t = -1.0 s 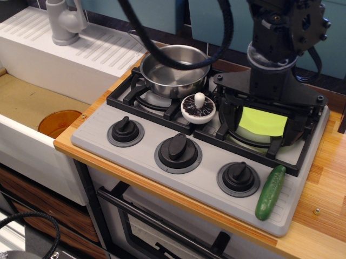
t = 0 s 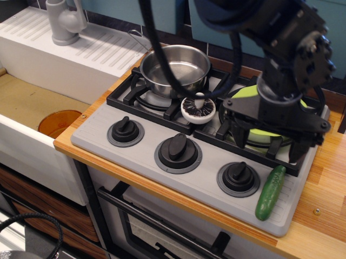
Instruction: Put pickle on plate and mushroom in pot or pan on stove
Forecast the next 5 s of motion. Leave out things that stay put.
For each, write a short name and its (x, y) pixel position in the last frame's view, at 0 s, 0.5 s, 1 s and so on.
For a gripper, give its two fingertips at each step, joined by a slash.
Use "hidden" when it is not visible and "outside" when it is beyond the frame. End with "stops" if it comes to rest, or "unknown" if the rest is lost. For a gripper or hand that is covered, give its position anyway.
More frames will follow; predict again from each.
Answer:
green pickle: (270, 193) (270, 193) (270, 193) (276, 188) (290, 162) (290, 128) (281, 117) (278, 115) stops
black robot gripper: (241, 148)/(292, 163) (245, 166)/(295, 181) (262, 184)/(310, 201) (269, 177)/(293, 185) (280, 154)/(307, 161) (282, 122)/(307, 127) (274, 111)/(297, 116) (264, 108)/(294, 114) (254, 105)/(298, 112) (248, 89)/(295, 96) (242, 84)/(289, 94)

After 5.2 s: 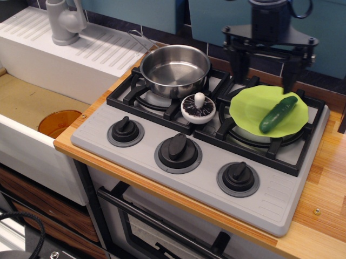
white mushroom: (198, 108) (198, 108) (198, 108) (201, 109) (205, 110) (201, 112) (198, 99) (199, 68) (195, 56) (188, 70) (185, 75)
black robot gripper: (240, 84)/(286, 94) (217, 87)/(261, 100) (194, 102)/(234, 116) (184, 109)/(222, 124) (183, 110)/(221, 124) (179, 115)/(217, 128) (178, 107)/(216, 116) (178, 74)/(215, 83) (175, 62)/(210, 72) (169, 74)/(204, 85) (172, 71)/(208, 82)

